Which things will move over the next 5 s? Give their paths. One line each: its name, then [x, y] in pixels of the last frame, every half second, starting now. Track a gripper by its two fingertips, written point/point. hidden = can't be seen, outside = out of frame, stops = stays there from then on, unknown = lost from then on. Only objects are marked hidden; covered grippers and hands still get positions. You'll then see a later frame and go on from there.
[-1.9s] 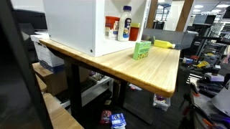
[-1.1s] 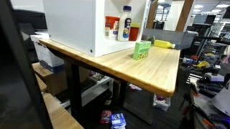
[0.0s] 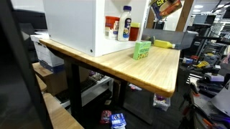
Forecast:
blue SPAM can: [165, 6] [165, 10] [165, 10] [162, 4] [160, 1] [157, 0] [155, 0] [155, 0] [155, 0] [156, 0] [158, 3]
gripper: [165, 6]/[170, 2] [165, 9]/[170, 5] [166, 12]/[171, 7] [163, 2]/outside outside outside outside outside outside outside [160, 0]/outside

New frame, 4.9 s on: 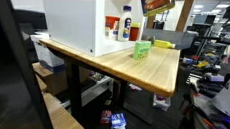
blue SPAM can: [156, 0] [163, 11] [170, 17] [180, 19] [186, 18] [180, 5] [175, 1] [174, 2] [170, 8] [167, 12] [160, 14]
gripper: outside [164, 11]/[166, 6] [171, 17]/[173, 14] [178, 19]/[182, 17] [183, 18]/[192, 16] [173, 1]/outside outside outside [165, 8]/[181, 1] [163, 12]/[178, 5] [156, 14]/[171, 7]

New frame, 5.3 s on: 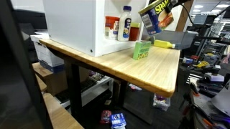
blue SPAM can: [156, 18] [146, 14] [135, 9] [133, 12] [132, 15] [132, 15] [131, 13] [130, 11] [129, 9] [129, 10] [129, 11]
gripper: [153, 18]/[167, 12] [145, 16]/[155, 8] [136, 10]/[141, 4] [134, 12]/[136, 8] [135, 16]/[135, 13] [135, 16]/[135, 13] [134, 14]/[134, 10] [134, 10]/[133, 6] [133, 8]/[131, 4] [133, 9]/[131, 5] [134, 11]/[131, 7]

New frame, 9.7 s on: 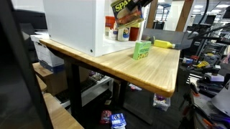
blue SPAM can: [127, 13] [127, 13] [129, 17] [130, 19] [125, 10] [122, 5] [121, 6] [120, 7] [121, 12] [121, 13] [121, 14]
gripper: [132, 12]/[128, 9] [131, 12]/[128, 9] [134, 19]/[131, 17] [135, 20]/[132, 18] [129, 8]/[126, 6] [126, 4]/[122, 2] [125, 4]/[122, 2] [125, 5]/[121, 4] [125, 11]/[122, 10] [126, 13]/[122, 11] [126, 13]/[122, 11]

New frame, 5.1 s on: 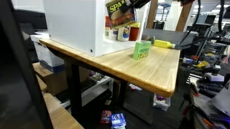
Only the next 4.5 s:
blue SPAM can: [121, 14] [119, 13] [109, 13] [104, 13] [105, 14] [105, 17] [106, 21] [108, 28] [109, 32] [110, 33]
gripper: [126, 13]/[122, 11] [125, 13]/[120, 11] [112, 11]/[106, 10] [108, 12]/[101, 10] [108, 12]/[101, 10] [108, 15]/[102, 14] [108, 21]/[102, 19] [111, 27]/[105, 26] [111, 28]/[104, 27] [113, 28]/[103, 27]

